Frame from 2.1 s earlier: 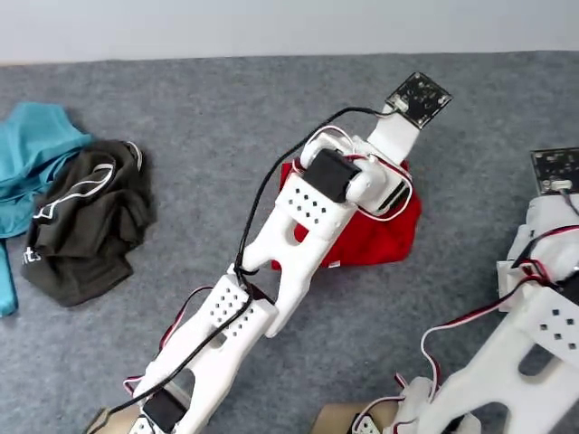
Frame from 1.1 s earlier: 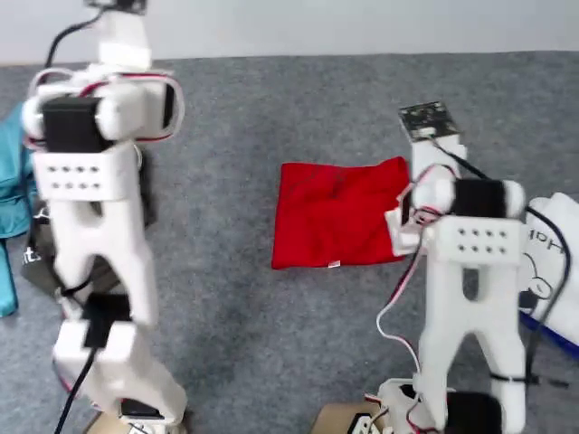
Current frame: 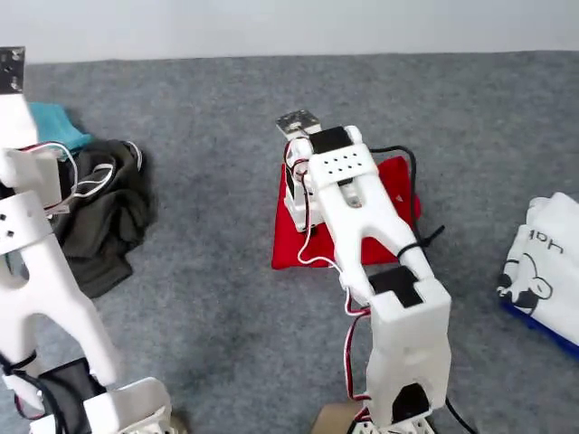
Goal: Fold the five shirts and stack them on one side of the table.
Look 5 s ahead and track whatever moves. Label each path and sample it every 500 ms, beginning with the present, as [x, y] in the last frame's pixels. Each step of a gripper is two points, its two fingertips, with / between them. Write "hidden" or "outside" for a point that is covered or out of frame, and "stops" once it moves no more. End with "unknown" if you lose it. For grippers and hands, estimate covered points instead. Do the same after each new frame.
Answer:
red shirt: [345, 214] [346, 215] [349, 215] [350, 216] [351, 216] [351, 216] [352, 216] [360, 217] stops
right gripper: [310, 226]/[318, 223] [326, 236]/[333, 233] [368, 230]/[375, 226] [374, 220]/[381, 216] [379, 210]/[386, 206] [355, 216]/[362, 213] [389, 230]/[396, 227] [408, 240]/[415, 237] [402, 236]/[409, 233] [380, 213]/[388, 209] [379, 197]/[388, 194]

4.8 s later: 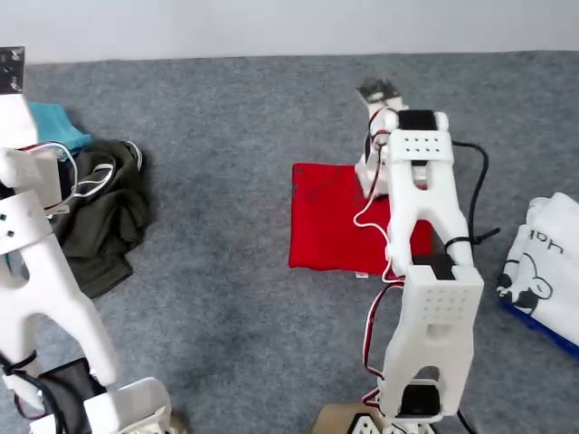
red shirt: [362, 219] [360, 218] [359, 217] [357, 216] [356, 216] [355, 216] [356, 216] [365, 211] [377, 189] [375, 185] [375, 184]
right gripper: [378, 199]/[385, 195] [380, 195]/[392, 191] [381, 191]/[399, 187] [382, 190]/[404, 186] [379, 199]/[401, 196] [376, 209]/[399, 206] [379, 213]/[398, 211] [399, 201]/[406, 198] [413, 175]/[421, 170] [409, 163]/[425, 157] [407, 158]/[429, 160]

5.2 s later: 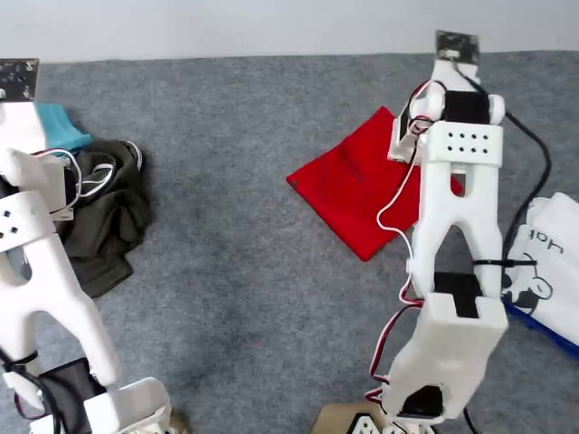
red shirt: [375, 184] [375, 184] [374, 183] [372, 183] [364, 186] [434, 196] [505, 206] [550, 219] [556, 236] [562, 252] [568, 264]
right gripper: [406, 158]/[432, 165] [387, 172]/[412, 183] [380, 178]/[398, 187] [382, 178]/[390, 183] [383, 182]/[390, 185] [454, 192]/[461, 195] [525, 202]/[533, 206] [568, 208]/[575, 212] outside outside outside

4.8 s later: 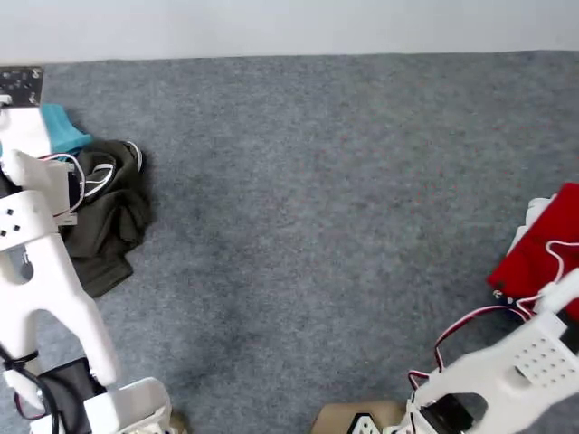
red shirt: [565, 262] [571, 266] [576, 270] [576, 270] [574, 269] [572, 268] [569, 268] stops
left gripper: [60, 215]/[38, 215] [60, 215]/[38, 215] [60, 215]/[38, 215] [60, 215]/[38, 215] [60, 215]/[38, 215] [76, 214]/[54, 212] [82, 214]/[61, 212] [85, 214]/[63, 212] [85, 214]/[63, 212] [85, 214]/[63, 212] [92, 213]/[70, 210]
right gripper: outside outside [567, 258]/[577, 264] [556, 259]/[567, 265] [543, 261]/[554, 266] [527, 268]/[538, 273] [537, 260]/[548, 265] [540, 258]/[551, 264] [539, 261]/[549, 266] [537, 263]/[548, 268] [544, 270]/[555, 276]

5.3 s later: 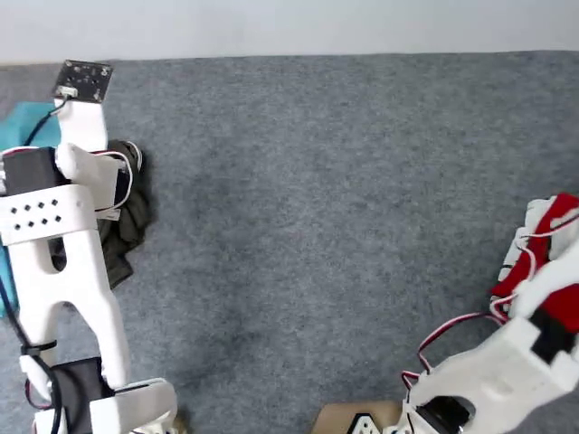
dark olive shirt with white print: [89, 222] [89, 222] [89, 222] [89, 222] [98, 205] [175, 191] [268, 206] [245, 238] [242, 239] [238, 239] [237, 240]
left gripper: [103, 212]/[80, 207] [103, 224]/[65, 220] [89, 242]/[43, 231] [61, 240]/[51, 235] [74, 197]/[64, 193] [134, 149]/[126, 145] [187, 146]/[180, 141] [135, 200]/[123, 195] [102, 220]/[81, 217] [70, 240]/[40, 240] [63, 244]/[32, 244]
right gripper: [557, 266]/[568, 271] [543, 217]/[556, 219] [485, 269]/[499, 270] [475, 288]/[489, 289] [475, 289]/[489, 290] [471, 297]/[485, 297] [464, 313]/[478, 314] [445, 310]/[460, 309] [403, 282]/[419, 278] [362, 253]/[379, 246] [332, 235]/[356, 226]

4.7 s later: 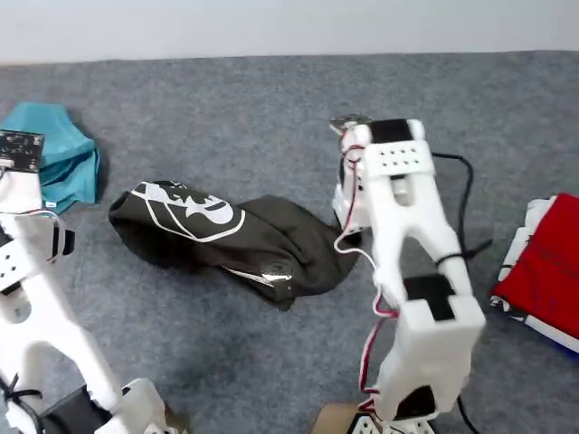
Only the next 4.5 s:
dark olive shirt with white print: [237, 240] [237, 240] [237, 240] [237, 233] [244, 196] [279, 154] [319, 158] [303, 161] [296, 176] [288, 191]
left gripper: [63, 244]/[32, 244] [62, 244]/[32, 244] [59, 245]/[32, 245] [58, 245]/[31, 243] [41, 232]/[14, 229] [27, 229]/[2, 225] [20, 228]/[0, 224] [47, 253]/[18, 249] [50, 257]/[21, 252] [53, 261]/[24, 256]
right gripper: [344, 244]/[365, 236] [328, 232]/[352, 223] [326, 235]/[345, 227] [327, 200]/[334, 197] [323, 65]/[330, 60] [305, 25]/[313, 20] [338, 11]/[347, 5] [259, 5]/[268, 1] [256, 70]/[265, 65] [254, 134]/[262, 128]

